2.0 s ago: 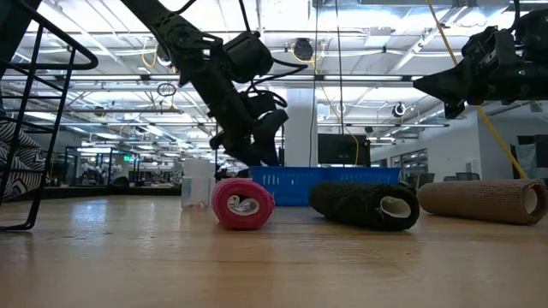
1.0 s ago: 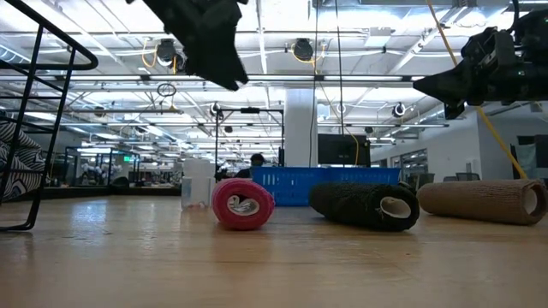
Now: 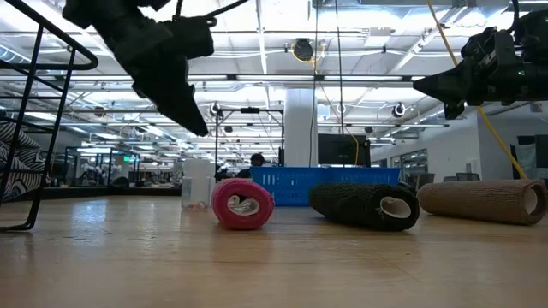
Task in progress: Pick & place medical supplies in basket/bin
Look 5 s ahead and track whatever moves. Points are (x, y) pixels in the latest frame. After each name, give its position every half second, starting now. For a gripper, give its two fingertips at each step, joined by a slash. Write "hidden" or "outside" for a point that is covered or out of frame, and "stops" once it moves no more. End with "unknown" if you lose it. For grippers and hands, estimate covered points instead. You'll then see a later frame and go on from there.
robot's left gripper: (207, 137)/(204, 132) (197, 158)/(196, 154) (204, 180)/(202, 179) (208, 177)/(206, 175) (208, 174)/(207, 173) stops

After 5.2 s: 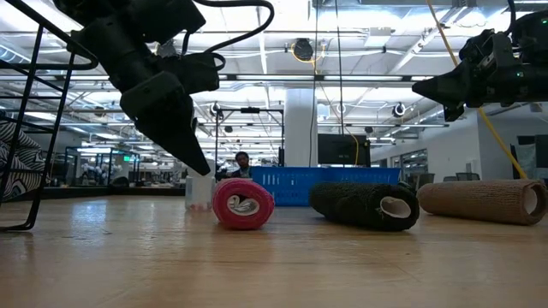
clear plastic pill bottle: (200, 186) (200, 186) (206, 179) (238, 150) (271, 140) (291, 149) (292, 172) hidden hidden hidden hidden
robot's left gripper: (209, 173)/(208, 172) (209, 173)/(208, 172) (209, 172)/(209, 172) (249, 125)/(252, 120) (279, 102)/(286, 98) (291, 141)/(300, 140) (291, 170)/(301, 170) (290, 173)/(303, 174) (290, 166)/(303, 168) (268, 126)/(276, 126) (244, 77)/(249, 69)

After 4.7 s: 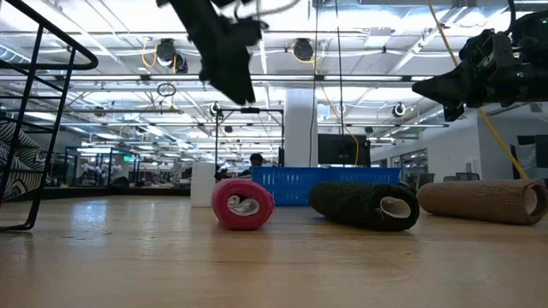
robot's left gripper: (245, 106)/(253, 102) (231, 79)/(235, 70) (204, 113)/(208, 105) (203, 155)/(206, 153) (207, 165)/(210, 165) (210, 178)/(214, 179) stops

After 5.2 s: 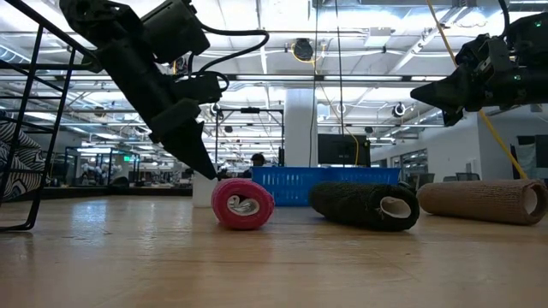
white plastic bottle: (205, 185) (205, 185) (205, 185) (205, 185) (209, 180) (233, 151) (261, 114) (269, 129) (273, 158) hidden hidden
robot's left gripper: (213, 175)/(216, 177) (213, 175)/(216, 177) (213, 175)/(216, 177) (213, 175)/(216, 177) (213, 175)/(216, 176) (236, 144)/(240, 142) (270, 93)/(277, 89) (269, 119)/(276, 116) (274, 163)/(282, 162) (271, 170)/(282, 169) (273, 165)/(282, 164)

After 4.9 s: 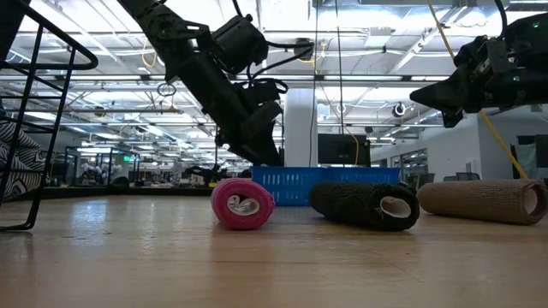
robot's left gripper: (272, 168)/(281, 168) (272, 150)/(280, 149) (230, 49)/(236, 36) outside (100, 5)/outside (125, 73)/(132, 62) (135, 26)/(132, 9) (135, 27)/(127, 9) (141, 56)/(132, 42) (140, 85)/(132, 73) (141, 86)/(131, 73)

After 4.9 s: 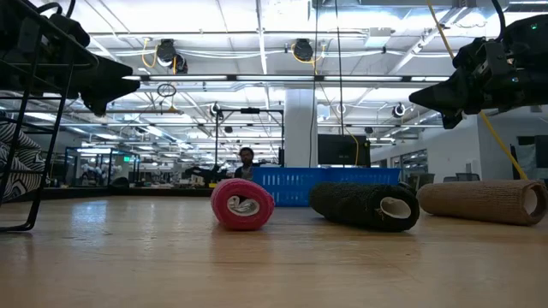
tan bandage roll: (482, 202) (482, 202) (482, 202) (482, 202) (482, 202) (482, 202) (482, 202) (487, 191) (492, 181) (468, 157) (358, 108)
robot's right gripper: (411, 123)/(411, 123) (410, 92)/(410, 92) (407, 106)/(407, 106) (432, 11)/(431, 11) outside (403, 45)/(395, 77) (430, 187)/(435, 190) (445, 219)/(451, 217) (462, 227)/(471, 221) (423, 176)/(429, 181) (319, 104)/(326, 112)

